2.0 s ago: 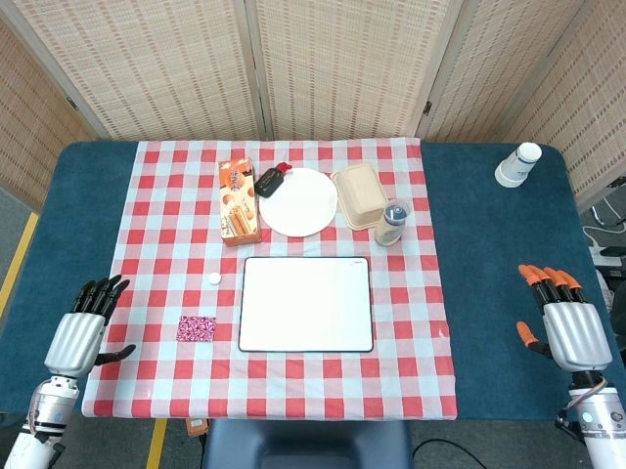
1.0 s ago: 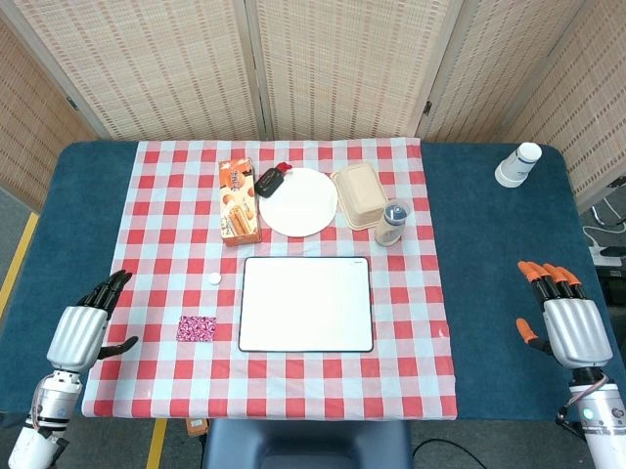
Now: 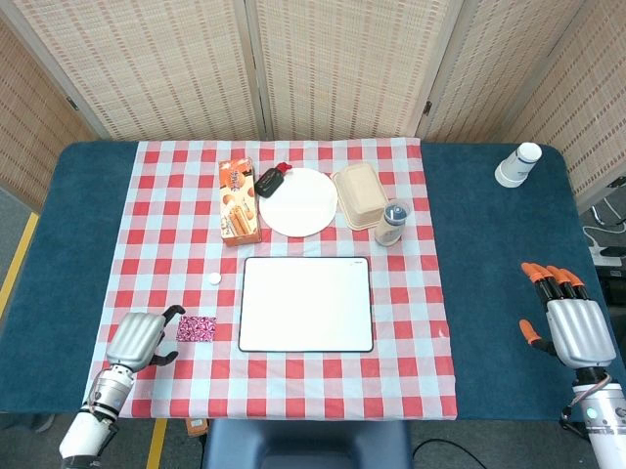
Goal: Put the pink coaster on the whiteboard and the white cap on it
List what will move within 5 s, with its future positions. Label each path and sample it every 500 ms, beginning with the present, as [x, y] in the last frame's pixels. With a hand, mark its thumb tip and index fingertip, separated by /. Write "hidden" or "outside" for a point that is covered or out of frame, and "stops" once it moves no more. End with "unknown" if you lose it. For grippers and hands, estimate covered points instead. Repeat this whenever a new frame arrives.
pink patterned coaster: [197, 328] [197, 328] [197, 328] [197, 328] [197, 328] [197, 328] [199, 326] [208, 317] [243, 300] [284, 296] [294, 310]
left robot hand: [176, 354]/[183, 312] [182, 347]/[184, 309] [188, 347]/[190, 312] [194, 349]/[197, 315] [192, 347]/[197, 315] [193, 345]/[198, 315] [193, 341]/[198, 313] [202, 331]/[207, 303] [237, 315]/[242, 286] [278, 310]/[283, 280] [290, 323]/[294, 295]
right robot hand: [522, 321]/[523, 265] [524, 322]/[524, 264] [526, 321]/[527, 264] [527, 320]/[528, 263] [527, 320]/[529, 263] [528, 320]/[530, 263] [529, 320]/[532, 262] [528, 320]/[531, 262] [528, 320]/[530, 263] [534, 321]/[538, 262] [528, 323]/[530, 265]

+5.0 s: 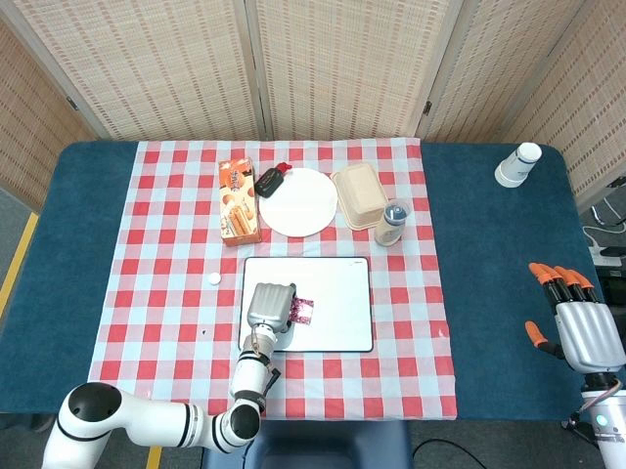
left robot hand: [290, 323]/[294, 295] [293, 315]/[298, 286] [291, 314]/[298, 269] [233, 285]/[238, 256] [219, 286]/[222, 266] [216, 287]/[219, 277] [215, 287]/[219, 278] [217, 284]/[221, 275] [253, 290]/[257, 281] [292, 307]/[297, 298] [297, 308]/[301, 300]

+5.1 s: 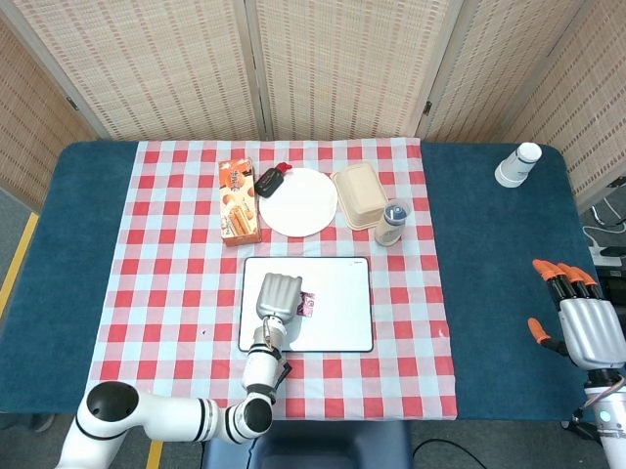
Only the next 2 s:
left robot hand: [296, 307]/[300, 299] [291, 308]/[295, 292] [280, 288]/[286, 252] [193, 320]/[200, 255] [128, 359]/[131, 292]

